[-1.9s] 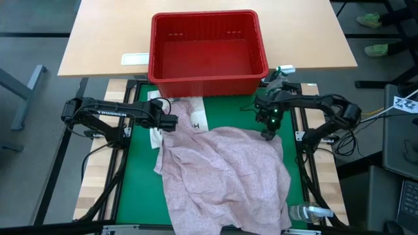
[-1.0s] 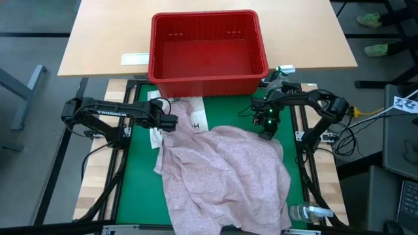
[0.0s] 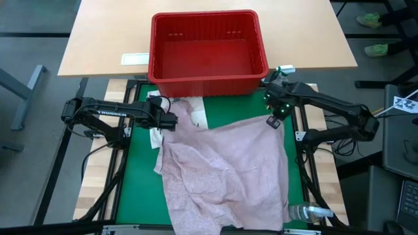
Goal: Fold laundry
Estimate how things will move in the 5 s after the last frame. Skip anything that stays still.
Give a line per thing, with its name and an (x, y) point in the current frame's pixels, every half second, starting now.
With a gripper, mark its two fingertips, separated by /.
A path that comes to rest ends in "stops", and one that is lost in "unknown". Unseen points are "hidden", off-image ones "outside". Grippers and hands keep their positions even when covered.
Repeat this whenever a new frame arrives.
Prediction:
white tote bag: (179, 138) (179, 138) (179, 138) (179, 138) (176, 138) (168, 140) stops
robot's left gripper: (155, 110)/(155, 110) (153, 99)/(153, 99) (154, 120)/(154, 120) (172, 135)/(172, 135) (157, 143)/(157, 143) (144, 139)/(144, 139) (168, 130)/(168, 130) (188, 120)/(189, 122) (187, 120)/(190, 123) (186, 119)/(187, 120) (183, 113)/(184, 113)
robot's right gripper: (276, 118)/(276, 118) (298, 114)/(298, 114) stops

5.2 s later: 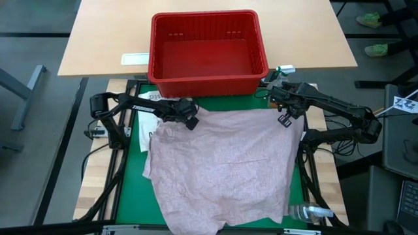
robot's left gripper: (185, 115)/(186, 115) (188, 115)/(188, 115) (197, 144)/(197, 144) (193, 188)/(193, 188) (188, 201)/(187, 204) (179, 220)/(174, 228) (179, 221)/(175, 229) (180, 220)/(177, 226) (178, 224)/(178, 224) (183, 206)/(183, 206) (185, 172)/(185, 172)
robot's right gripper: (296, 113)/(296, 113) (297, 112)/(300, 108) (296, 114)/(300, 109) (295, 116)/(298, 111) (289, 121)/(293, 117) (284, 122)/(288, 118) (284, 122)/(288, 118) (284, 122)/(288, 118) (284, 122)/(288, 118) (283, 121)/(287, 117) (278, 113)/(282, 108)

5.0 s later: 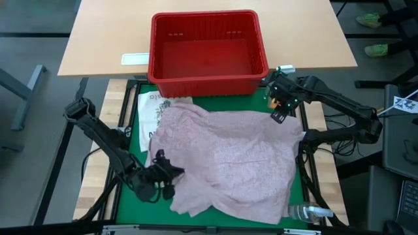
robot's left gripper: (185, 172)/(185, 172) (186, 151)/(186, 151) (181, 144)/(181, 144) (181, 144)/(181, 144) (182, 144)/(182, 144) (182, 144)/(182, 144) (182, 144)/(182, 144) (182, 145)/(182, 145) (182, 145)/(182, 145) (182, 148)/(182, 148) (178, 153)/(178, 153)
robot's right gripper: (278, 113)/(282, 108) (264, 134)/(265, 128) (264, 173)/(263, 167) (272, 206)/(269, 199) (276, 221)/(273, 214) (275, 221)/(272, 214) (277, 214)/(275, 208) (278, 216)/(275, 209) (277, 213)/(276, 210) (276, 213)/(275, 213) (274, 203)/(274, 203)

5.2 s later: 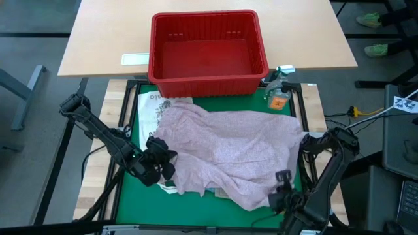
pink shirt: (226, 153) (225, 149) (224, 145) stops
robot's left gripper: (177, 153)/(177, 153) (170, 143)/(170, 143) (170, 138)/(170, 138) (169, 139)/(169, 139) (165, 136)/(166, 137) (164, 136)/(167, 138) (182, 146)/(183, 148) (188, 153)/(189, 154) (193, 159)/(194, 160) (192, 154)/(193, 155) (187, 147)/(188, 148)
robot's right gripper: (277, 190)/(277, 190) (288, 166)/(288, 165) (291, 146)/(291, 146) (292, 145)/(292, 145) (291, 142)/(291, 142) (291, 143)/(293, 138) (297, 151)/(299, 145) (286, 174)/(286, 169) (287, 182)/(285, 177) (289, 180)/(288, 175) (298, 185)/(298, 185)

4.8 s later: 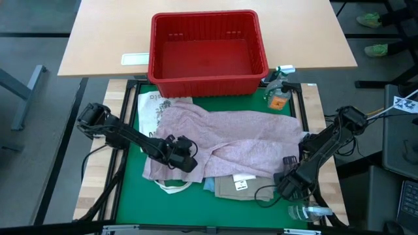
robot's left gripper: (190, 151)/(191, 152) (184, 143)/(185, 144) (181, 143)/(182, 144) (182, 142)/(183, 142) (183, 145)/(183, 146) (182, 148)/(182, 148) (181, 147)/(183, 150) (178, 147)/(181, 151) (168, 141)/(171, 145) (166, 140)/(168, 144) (165, 141)/(168, 146)
robot's right gripper: (292, 181)/(291, 179) (304, 188)/(303, 188) (306, 186)/(306, 185) (307, 186)/(307, 186) (303, 190)/(303, 189) (305, 186)/(305, 185) (307, 184)/(307, 182) (313, 186)/(312, 179) (274, 168)/(272, 161) (235, 152)/(234, 145) (223, 151)/(222, 144)

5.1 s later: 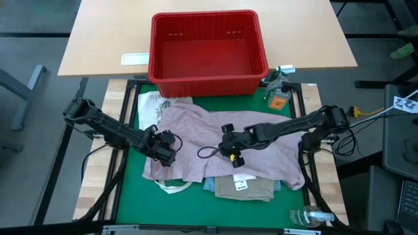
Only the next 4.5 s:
robot's left gripper: (165, 141)/(168, 146) (169, 136)/(169, 138) (162, 134)/(162, 134) (159, 133)/(159, 133) (157, 132)/(160, 135) (160, 130)/(164, 133) (165, 116)/(168, 119) (168, 108)/(170, 110) (166, 104)/(169, 107) (166, 107)/(171, 110)
robot's right gripper: (223, 152)/(221, 145) (219, 151)/(218, 145) (218, 139)/(218, 138) (219, 137)/(219, 136) (220, 138)/(220, 133) (221, 133)/(221, 127) (238, 126)/(238, 119) (259, 111)/(261, 104) (258, 118)/(260, 111) (257, 119)/(259, 112)

